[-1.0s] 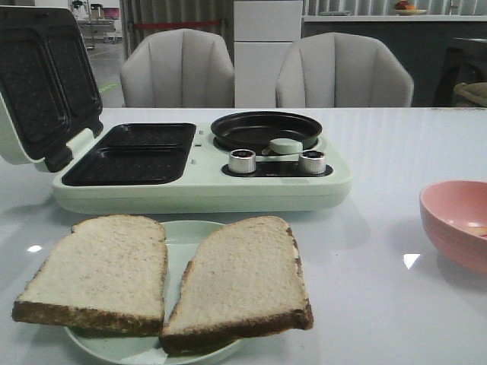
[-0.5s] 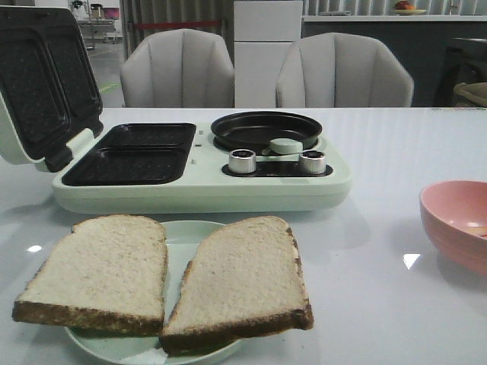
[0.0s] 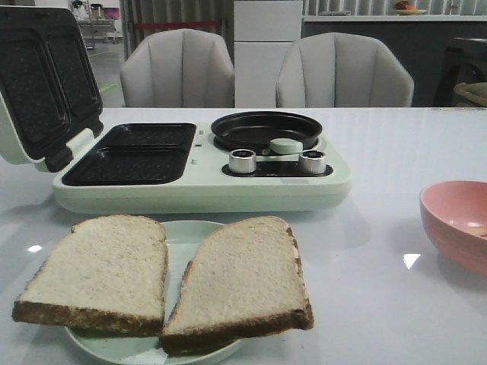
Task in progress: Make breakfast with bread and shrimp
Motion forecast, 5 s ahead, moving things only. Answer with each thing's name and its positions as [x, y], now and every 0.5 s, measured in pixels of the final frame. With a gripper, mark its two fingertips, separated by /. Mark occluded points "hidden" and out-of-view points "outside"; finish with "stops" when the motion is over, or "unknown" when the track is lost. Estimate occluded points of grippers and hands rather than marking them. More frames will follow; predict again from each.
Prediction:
slice of bread: [96, 275] [96, 275] [96, 275] [96, 275] [96, 275] [96, 275] [96, 275] [94, 264] [90, 233] [104, 80] [151, 23]
black robot gripper: outside outside outside outside outside outside [46, 255]/[35, 344] [78, 254]/[53, 317] [63, 220]/[48, 254] [17, 85]/[20, 122] outside

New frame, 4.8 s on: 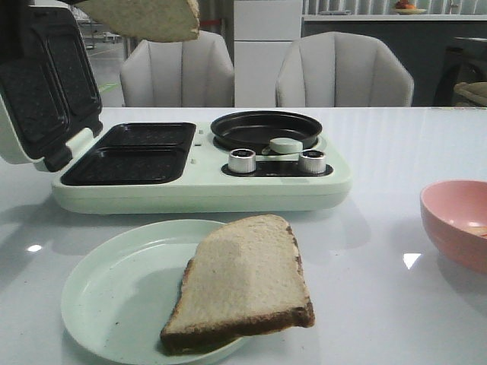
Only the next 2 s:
slice of bread: [140, 13] [167, 42] [152, 105] [160, 122] [157, 128]
black robot gripper: outside [140, 18]/[140, 38] [136, 90]/[129, 117] [141, 103]/[135, 136] [126, 103]/[132, 149]

